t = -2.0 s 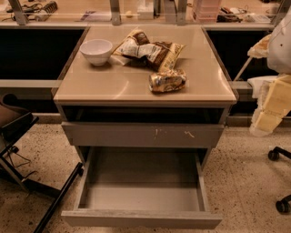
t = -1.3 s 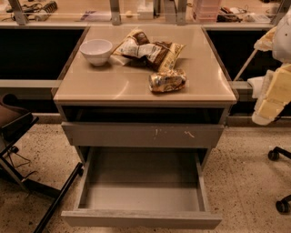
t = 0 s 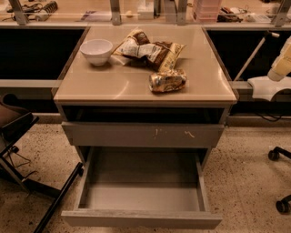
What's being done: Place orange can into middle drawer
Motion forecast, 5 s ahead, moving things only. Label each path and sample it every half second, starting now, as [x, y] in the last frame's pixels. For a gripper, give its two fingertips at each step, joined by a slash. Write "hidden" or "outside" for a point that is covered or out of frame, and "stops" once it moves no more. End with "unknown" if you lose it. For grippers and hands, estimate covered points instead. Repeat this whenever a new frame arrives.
robot gripper: [274, 78]/[272, 75] [250, 79]/[248, 76] [197, 82]/[196, 79] [194, 81]/[193, 77] [186, 75]/[185, 71] [170, 55]/[171, 52] [167, 53]/[168, 50] [163, 64]/[163, 60] [154, 80]/[154, 75] [150, 81]/[150, 76] [146, 82]/[146, 77]

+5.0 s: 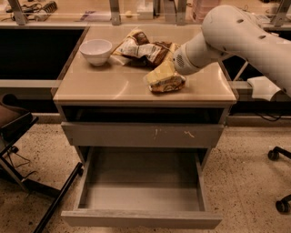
orange can: [168, 81] [167, 81] [166, 81] [165, 82] [164, 82] [195, 84] [226, 86] [206, 107] [186, 127] [173, 144] [172, 152]
robot gripper: [146, 82]/[146, 77] [148, 87]/[148, 81] [150, 88]/[150, 78] [151, 88]/[151, 78] [151, 88]/[152, 77] [189, 92]/[188, 81] [227, 96]/[225, 84] [207, 116]/[205, 104] [187, 136]/[186, 124] [173, 152]/[172, 141] [172, 160]/[172, 150]

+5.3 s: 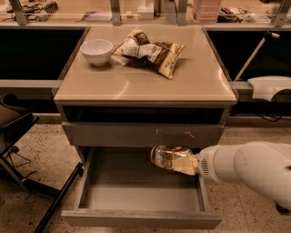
orange can: [171, 158] [165, 179] [172, 185] [160, 185] [146, 189] [148, 194] [150, 194] [150, 191] [151, 187] [153, 189] [155, 191]
robot gripper: [172, 166]/[171, 156] [166, 185]/[165, 176] [172, 190]/[171, 182] [159, 189]/[159, 181] [146, 192]/[145, 185] [148, 196]/[148, 189] [150, 195]/[150, 189] [150, 193]/[150, 187] [150, 192]/[151, 184] [148, 192]/[149, 184] [146, 192]/[147, 184]

